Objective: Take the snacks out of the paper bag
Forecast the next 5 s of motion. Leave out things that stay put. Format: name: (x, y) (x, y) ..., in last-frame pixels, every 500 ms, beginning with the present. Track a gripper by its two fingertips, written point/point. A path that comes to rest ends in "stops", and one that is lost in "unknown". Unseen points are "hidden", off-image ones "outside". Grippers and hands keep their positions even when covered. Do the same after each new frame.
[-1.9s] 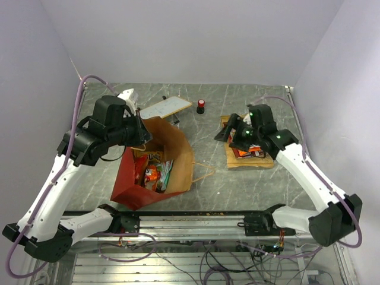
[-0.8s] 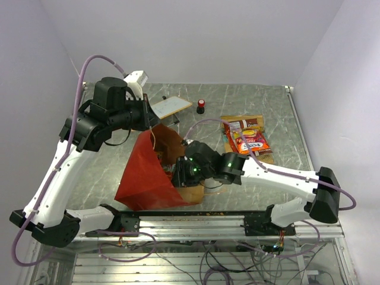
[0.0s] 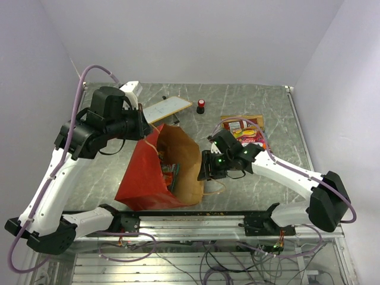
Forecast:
red paper bag: (160, 171) (151, 170) (156, 163) (160, 167) (159, 167) (159, 166) (158, 165) (157, 163) (155, 165) (153, 169) (154, 169)
colourful Fox's candy packet: (167, 179) (157, 180) (151, 172) (156, 173) (156, 174) (154, 174) (152, 175) (151, 175) (159, 172) (171, 164) (184, 141)
red snack packet: hidden (152, 168) (147, 155) (151, 159) (152, 158) (151, 157) (149, 156) (144, 155) (142, 161) (143, 167) (144, 166)
orange Kettle chips bag: hidden hidden (145, 163) (150, 165) (149, 166) (148, 165) (148, 165) hidden hidden (142, 174) (143, 173)
teal candy packet: (172, 176) (169, 180) (169, 169) (171, 172) (169, 173) (168, 173) hidden hidden hidden (161, 177) (163, 176)
yellow M&M's packet: (159, 157) (167, 159) (172, 149) (173, 150) (171, 148) (170, 148) (169, 147) (167, 146) (165, 148) (165, 152) (167, 154)
robot's left gripper: (152, 130)/(152, 130) (160, 118)/(160, 118) (155, 125)/(155, 125) (152, 132)/(152, 132) (150, 126)/(150, 126) (148, 129)/(148, 129) (145, 136)/(145, 136) (142, 141)/(142, 141) (135, 141)/(135, 141) (136, 142)/(136, 142) (144, 138)/(144, 138)
robot's right gripper: (199, 179)/(206, 179) (175, 190)/(175, 190) (179, 184)/(180, 184) (179, 167)/(191, 160) (164, 171)/(177, 168) (163, 168)/(170, 170) (159, 169)/(169, 172) (157, 167)/(158, 167) (168, 161)/(169, 161) (179, 156)/(180, 155) (191, 129)/(191, 129)

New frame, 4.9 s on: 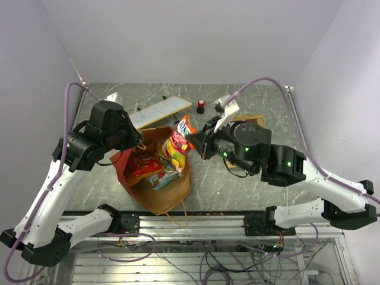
colourful Fox's candy packet: (178, 144) (231, 118) (234, 119) (239, 126) (243, 125) (244, 126) stops
robot's left gripper: (143, 138)/(143, 138) (147, 138)/(147, 138) (150, 138)/(150, 138) (153, 134)/(153, 134) (156, 134)/(156, 134) (156, 133)/(156, 133) (156, 140)/(156, 140) (156, 140)/(156, 140) (158, 137)/(158, 137) (155, 134)/(155, 134) (154, 132)/(154, 132)
robot's right gripper: (187, 135)/(188, 135) (236, 109)/(237, 109) (241, 110)/(241, 110) (246, 129)/(247, 129) (251, 125)/(252, 125) (255, 129)/(256, 129) (257, 131)/(267, 136) (230, 148)/(239, 150) (172, 168)/(179, 156) (152, 185)/(151, 165) (149, 176)/(146, 161)

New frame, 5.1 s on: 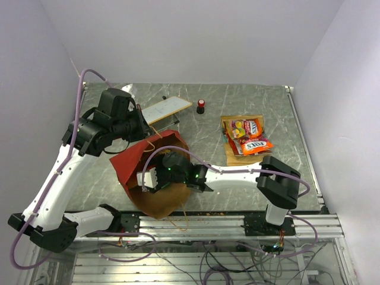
colourful Fox's candy packet: (244, 128) (244, 128) (244, 128) (244, 128) (244, 128) (244, 128) (244, 128) (243, 128) (233, 131) stops
red snack packet: hidden hidden hidden (158, 172) (164, 161) (215, 125) (236, 143) (239, 145) (241, 144) (243, 145) (245, 145)
robot's right gripper: (149, 176)/(146, 161) (144, 170)/(144, 164) (148, 168)/(148, 166) (163, 172)/(163, 171) (176, 161)/(176, 159) (220, 126)/(222, 126) (255, 126)/(257, 126) (251, 138)/(253, 138) (244, 144)/(248, 143) (225, 150)/(243, 147) (216, 137)/(234, 132)

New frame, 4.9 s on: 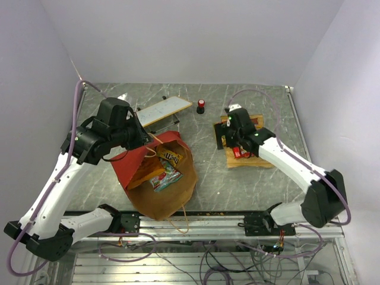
orange Kettle chips bag: (145, 173) (145, 173) (145, 173) (145, 174) (145, 174) (145, 174) (151, 172) (153, 179) (167, 172) (188, 150) (213, 118)
robot's right gripper: (218, 143)/(237, 139) (181, 181)/(187, 161) (154, 207)/(149, 186) (152, 188)/(148, 171) (144, 186)/(140, 171) (141, 176)/(140, 174) (149, 170)/(148, 169) (162, 182)/(162, 181) (182, 170)/(182, 169) (217, 137)/(218, 135) (232, 97)/(233, 96)

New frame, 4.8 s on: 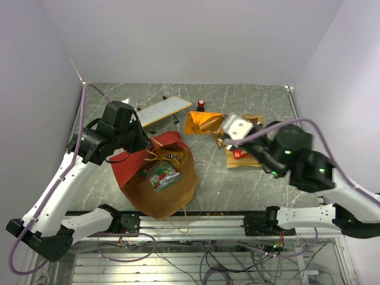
red snack packet: (245, 145) (245, 145) (245, 145) (243, 146) (239, 148) stops
orange Kettle chips bag: (205, 123) (224, 111) (237, 110) (244, 123) (246, 132) stops
robot's right gripper: (223, 115)/(224, 114) (245, 87)/(245, 87) (241, 92)/(242, 91) (243, 124)/(243, 124) (242, 146)/(243, 142) (239, 157)/(242, 146) (217, 164)/(218, 152) (169, 200)/(166, 187) (165, 192)/(161, 183) (167, 190)/(163, 182) (162, 188)/(159, 182)

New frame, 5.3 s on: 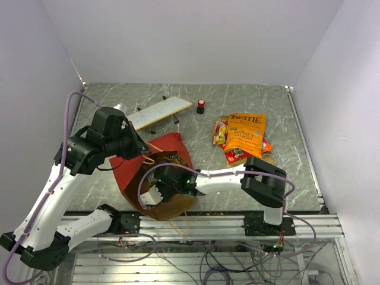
red snack packet: (239, 149) (239, 149) (239, 149) (239, 149) hidden hidden (237, 150) (235, 151) (228, 154) (223, 154) (223, 154)
orange Kettle chips bag: (245, 134) (245, 134) (245, 134) (245, 134) (245, 134) (245, 134) (245, 134) (244, 135) (240, 138) stops
teal candy packet: (160, 178) (158, 179) (154, 180) (157, 176) (180, 152) hidden hidden hidden (248, 137) (245, 139) (244, 140)
robot's left gripper: (151, 149)/(151, 149) (150, 149)/(150, 149) (151, 148)/(151, 148) (151, 148)/(151, 148) (152, 145)/(152, 145) (153, 145)/(153, 145) (155, 148)/(155, 148) (153, 150)/(153, 150) (157, 151)/(157, 151) (158, 150)/(158, 150) (159, 154)/(159, 154)
robot's right gripper: (159, 185)/(158, 184) (158, 182)/(157, 182) (160, 179)/(160, 178) (166, 173)/(166, 172) (191, 150)/(191, 149) (231, 127)/(231, 126) (243, 109)/(244, 108) (244, 128)/(244, 127) (234, 146)/(234, 143) (224, 152)/(229, 138) (168, 218)/(167, 197)

